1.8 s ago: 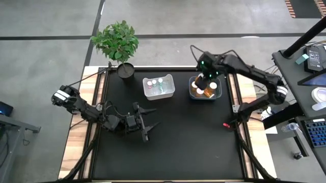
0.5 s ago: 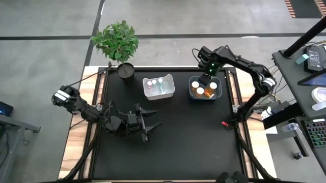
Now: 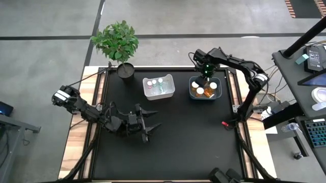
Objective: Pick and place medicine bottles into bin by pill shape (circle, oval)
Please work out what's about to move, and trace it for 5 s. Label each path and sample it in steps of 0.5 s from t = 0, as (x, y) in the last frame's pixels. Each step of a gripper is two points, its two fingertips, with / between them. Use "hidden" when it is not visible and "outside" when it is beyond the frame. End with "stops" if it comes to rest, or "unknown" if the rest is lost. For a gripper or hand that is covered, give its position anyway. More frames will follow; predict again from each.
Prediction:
right gripper: (200, 84)/(207, 87) (199, 84)/(207, 87) (199, 84)/(209, 88) (202, 85)/(210, 89) (205, 86)/(212, 91) (205, 91)/(213, 91) (206, 94)/(212, 90) stops

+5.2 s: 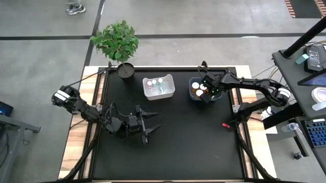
amber pill bottle with white cap: (209, 93) hidden hidden (191, 107) (185, 122) (183, 128) (181, 129) (181, 130) (178, 128) (174, 125) (172, 123)
left gripper: (159, 113)/(162, 125) (159, 113)/(162, 125) (160, 113)/(162, 125) (162, 116)/(164, 128) (170, 121)/(172, 134) (177, 122)/(178, 134) (180, 123)/(180, 133) (180, 124)/(180, 133) (176, 123)/(176, 131) (172, 120)/(172, 129) (171, 119)/(171, 128)
right gripper: (206, 96)/(211, 90) (204, 93)/(210, 88) (203, 94)/(208, 89) (190, 110)/(194, 105) (184, 124)/(189, 119) (182, 130)/(186, 124) (181, 131)/(185, 125) (181, 131)/(185, 126) (183, 124)/(188, 127) (187, 115)/(191, 127) (182, 115)/(183, 129)

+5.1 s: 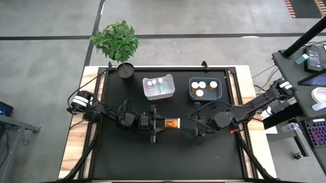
amber pill bottle with white cap: (172, 123) (172, 122) (172, 122) (177, 115) (184, 107) hidden hidden hidden hidden (207, 91) (207, 91)
left gripper: (171, 119)/(171, 128) (171, 118)/(171, 127) (171, 118)/(171, 127) (169, 114)/(171, 126) (168, 112)/(176, 120) (168, 111)/(173, 122) (168, 110)/(170, 124) (155, 108)/(156, 123) (139, 106)/(139, 118) (130, 104)/(130, 112) (128, 104)/(128, 110)
right gripper: (180, 116)/(181, 130) (178, 116)/(178, 128) (178, 117)/(178, 127) (183, 111)/(182, 120) (191, 101)/(191, 109) (198, 93)/(202, 99) (206, 86)/(213, 89) (203, 89)/(212, 92) (204, 86)/(213, 92) (202, 87)/(200, 96) (206, 89)/(204, 98)

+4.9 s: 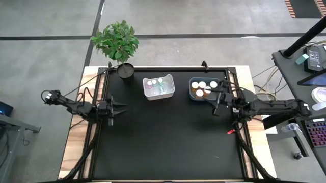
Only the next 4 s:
right gripper: (205, 89)/(203, 99) (210, 88)/(208, 97) (212, 93)/(210, 101) (210, 95)/(208, 104) (208, 97)/(206, 105) stops

